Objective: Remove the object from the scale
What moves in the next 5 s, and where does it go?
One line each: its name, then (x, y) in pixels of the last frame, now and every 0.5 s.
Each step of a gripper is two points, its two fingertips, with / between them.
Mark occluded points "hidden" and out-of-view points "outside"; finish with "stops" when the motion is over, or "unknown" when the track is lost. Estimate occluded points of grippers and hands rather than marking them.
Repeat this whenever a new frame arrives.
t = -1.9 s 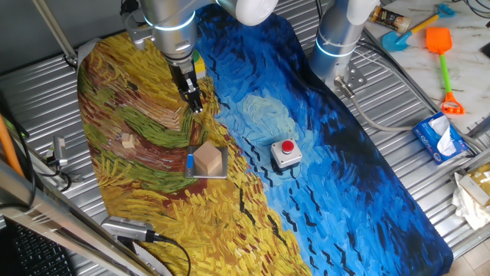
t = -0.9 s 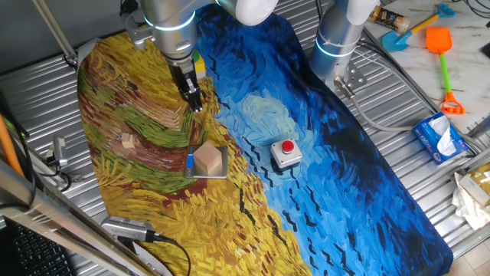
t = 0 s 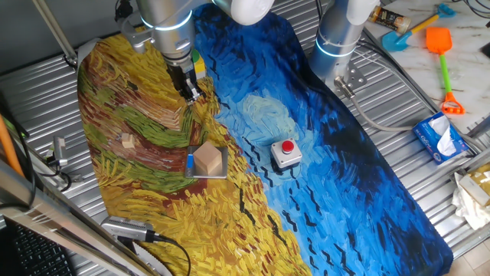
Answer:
gripper: (192, 104)/(189, 101) (190, 103)/(190, 103) (190, 104)/(190, 104) (188, 114)/(188, 114) (189, 113)/(189, 113) (190, 113)/(190, 113) (188, 109)/(188, 109) (188, 110)/(188, 110) (188, 110)/(188, 110) (190, 113)/(190, 113) (201, 132)/(201, 132)

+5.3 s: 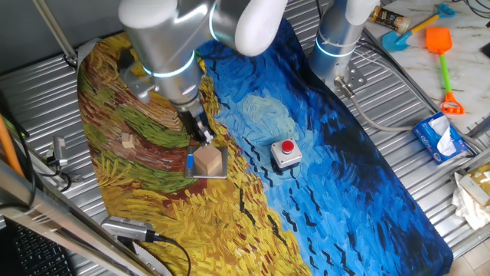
gripper: (206, 146)/(206, 146) (212, 152)/(209, 149) (217, 155)/(203, 143) (218, 161)/(197, 138) (218, 161)/(196, 140) (219, 164)/(197, 143) (219, 166)/(197, 145) (217, 165)/(200, 149) (214, 164)/(202, 152) (213, 162)/(202, 150) (217, 170)/(206, 156)

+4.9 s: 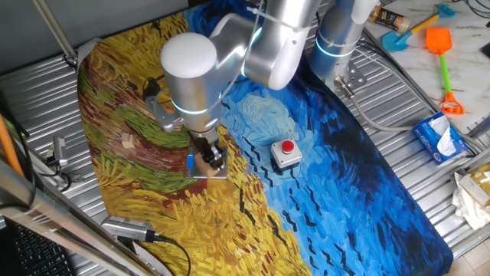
large wooden cube: (208, 163) (215, 174) (223, 185) (228, 190) (229, 191) stops
gripper: (216, 168)/(205, 155) (222, 180)/(212, 165) (229, 191)/(221, 174) (232, 194)/(224, 178) (233, 198)/(225, 181) (234, 200)/(226, 184) (235, 200)/(226, 184) (236, 199)/(226, 184) (236, 200)/(226, 184) (237, 201)/(225, 183) (236, 197)/(221, 175)

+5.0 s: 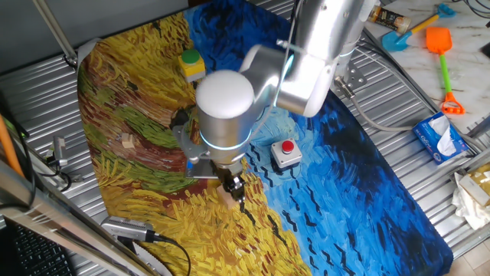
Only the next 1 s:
gripper: (236, 196)/(220, 174) (236, 184)/(220, 162) (232, 174)/(225, 165)

